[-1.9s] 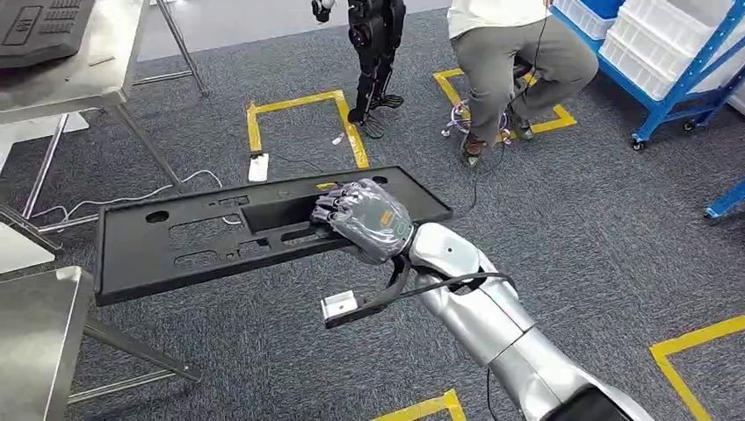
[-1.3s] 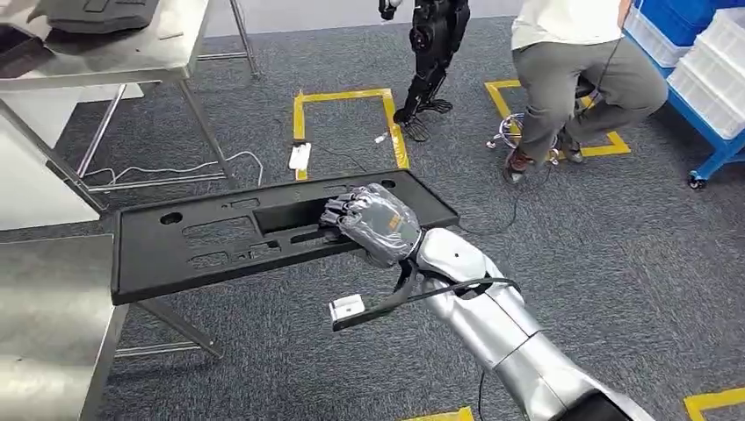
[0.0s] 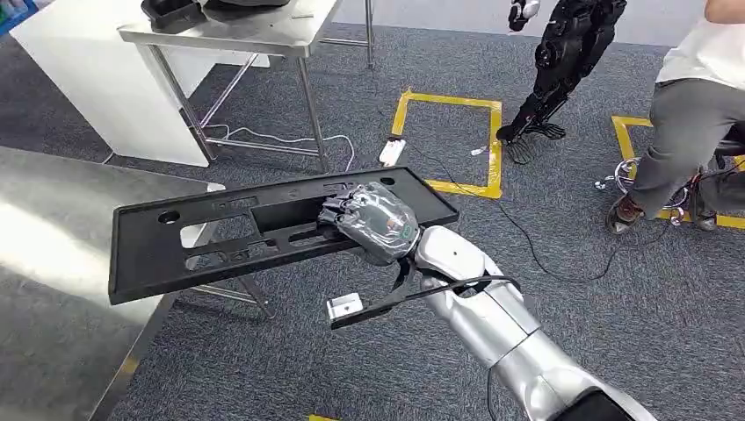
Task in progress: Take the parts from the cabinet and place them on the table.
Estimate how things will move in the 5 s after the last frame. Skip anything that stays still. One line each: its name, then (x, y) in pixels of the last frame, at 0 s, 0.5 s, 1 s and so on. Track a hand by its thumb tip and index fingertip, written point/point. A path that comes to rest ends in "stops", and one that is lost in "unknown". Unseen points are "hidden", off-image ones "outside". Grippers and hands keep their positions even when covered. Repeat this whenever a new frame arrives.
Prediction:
black plastic license plate bracket: (279, 230) (296, 226) (324, 231) (313, 232) (301, 232) (300, 233) (307, 238) (308, 235) (315, 231) (317, 229) (324, 223)
right robot hand: (329, 237)/(319, 219) (345, 237)/(334, 220) (368, 245)/(357, 228) (359, 246)/(348, 228) (350, 246)/(339, 229) (349, 247)/(338, 230) (354, 252)/(343, 235) (354, 249)/(344, 232) (359, 245)/(349, 229) (361, 244)/(351, 228) (367, 240)/(358, 224)
human hand on the right: outside outside (42, 77)/(55, 73) (106, 57)/(119, 54) (171, 38)/(184, 35) (238, 21)/(250, 20) (297, 15)/(308, 15) (341, 13)/(350, 14) (395, 12)/(403, 14) (435, 13)/(444, 16) (485, 17)/(494, 20)

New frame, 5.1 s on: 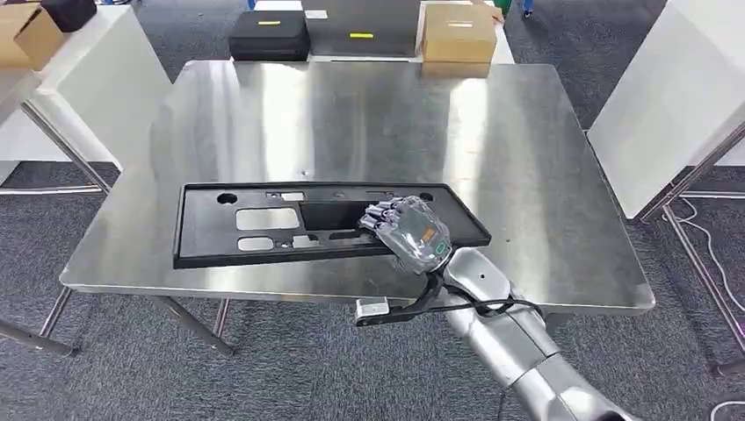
black plastic license plate bracket: (326, 222) (382, 166) (406, 159) (414, 161) (421, 162) (395, 190) (412, 204) (441, 197) (471, 191) (501, 186) (485, 190)
right robot hand: (368, 240)/(360, 223) (412, 198)/(405, 179) (432, 188)/(430, 163) (438, 187)/(434, 160) (443, 186)/(438, 158) (412, 176)/(402, 140) (426, 161)/(413, 118) (460, 156)/(452, 112) (496, 155)/(497, 114) (533, 155)/(542, 115) (532, 160)/(545, 121)

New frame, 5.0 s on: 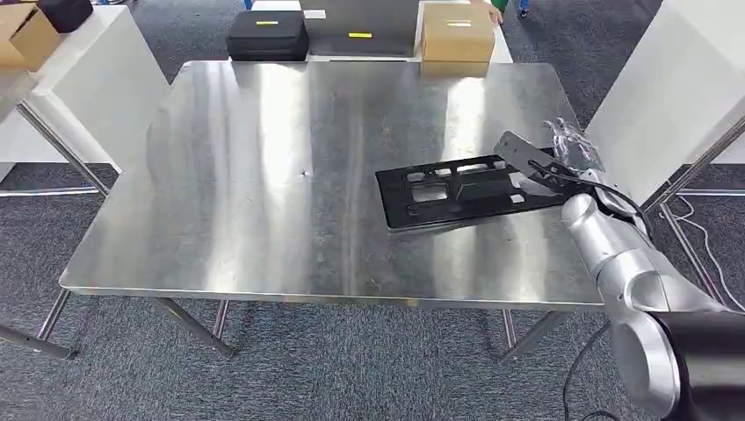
black plastic license plate bracket: (485, 190) (485, 188) (487, 190) (489, 191) (488, 191) (487, 192) (487, 193) (487, 196) (485, 186) (483, 173) (481, 160)
right robot hand: (532, 160)/(545, 121) (596, 141)/(620, 100) outside outside outside outside outside outside outside outside outside
human hand on the right: (491, 16)/(501, 23) outside outside outside outside outside outside outside outside outside (313, 83)/(335, 87)

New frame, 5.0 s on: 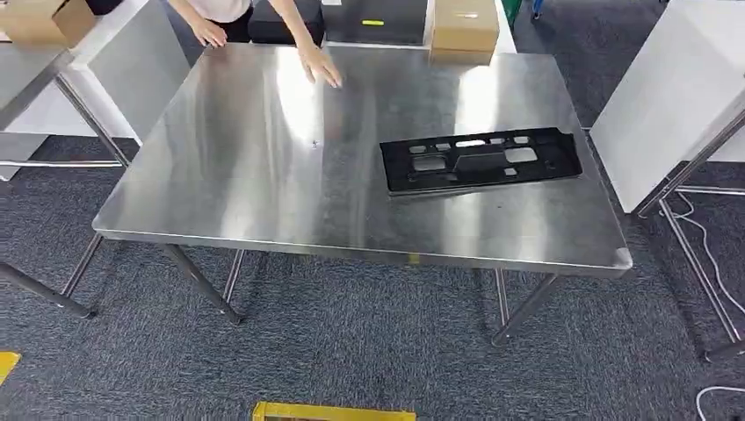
black plastic license plate bracket: (481, 160) (410, 134) (339, 108) (269, 81) hidden hidden hidden hidden hidden hidden hidden
human hand on the left: (225, 34)/(223, 45) (206, 44)/(204, 55) (188, 54)/(185, 66) (170, 64)/(166, 76) outside outside outside outside outside outside outside
human hand on the right: (313, 83)/(335, 87) (273, 63)/(292, 69) (232, 43)/(248, 52) (192, 23)/(205, 34) outside outside outside outside outside outside outside

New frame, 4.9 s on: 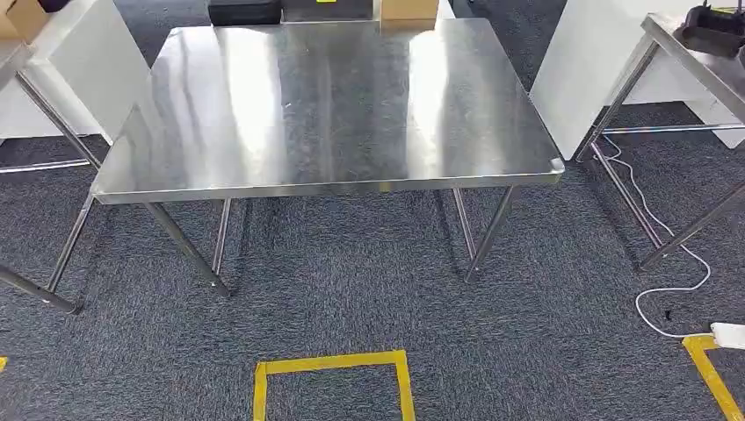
human hand on the left: outside outside outside outside outside outside outside outside (122, 202)/(116, 212) (153, 173)/(144, 179) (128, 114)/(125, 123)
human hand on the right: outside outside outside outside outside outside outside outside (45, 102)/(54, 112) outside (179, 16)/(187, 24)

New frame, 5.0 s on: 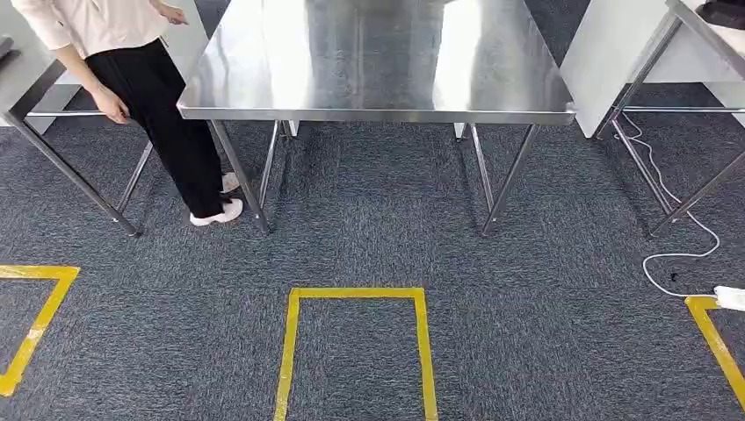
human hand on the left: (128, 114)/(125, 123) (160, 96)/(156, 104) (192, 77)/(187, 85) (220, 63)/(214, 70) (232, 56)/(227, 63) (247, 29)/(241, 36) outside outside outside outside outside

